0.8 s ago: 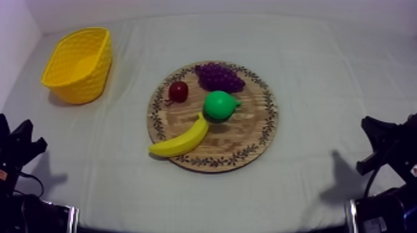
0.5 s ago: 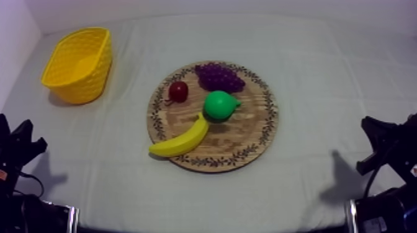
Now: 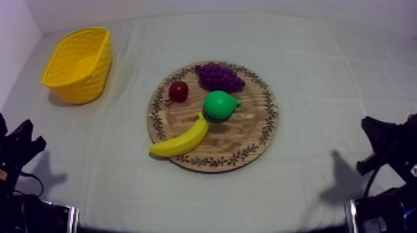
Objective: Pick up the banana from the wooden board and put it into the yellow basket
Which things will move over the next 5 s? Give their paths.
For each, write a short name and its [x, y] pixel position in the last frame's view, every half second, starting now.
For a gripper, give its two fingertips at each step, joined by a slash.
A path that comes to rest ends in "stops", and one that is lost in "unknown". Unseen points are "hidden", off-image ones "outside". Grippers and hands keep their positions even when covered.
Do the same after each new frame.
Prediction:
robot's left gripper: [30, 124]/[30, 124] [31, 123]/[31, 123] [21, 86]/[21, 86] [37, 10]/[37, 10] [86, 6]/[87, 7] [116, 77]/[117, 80] [128, 107]/[133, 131] [134, 116]/[140, 157] [164, 126]/[175, 162] [176, 125]/[193, 152] [173, 131]/[184, 150]

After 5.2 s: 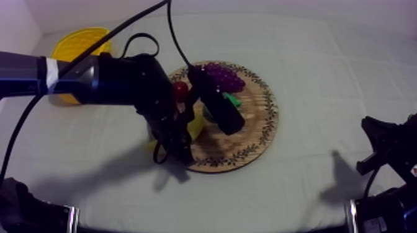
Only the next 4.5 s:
yellow banana: [180, 137] [175, 90] [140, 11] [83, 8] [74, 48] [68, 55] hidden hidden hidden hidden
robot's left gripper: [173, 134]/[182, 148] [175, 91]/[185, 103] [131, 2]/[145, 6] [80, 14]/[93, 13] [72, 52]/[84, 50] [69, 57]/[81, 55] [76, 60]/[91, 58] [68, 54]/[74, 52] [66, 57]/[66, 57] [57, 92]/[57, 92]

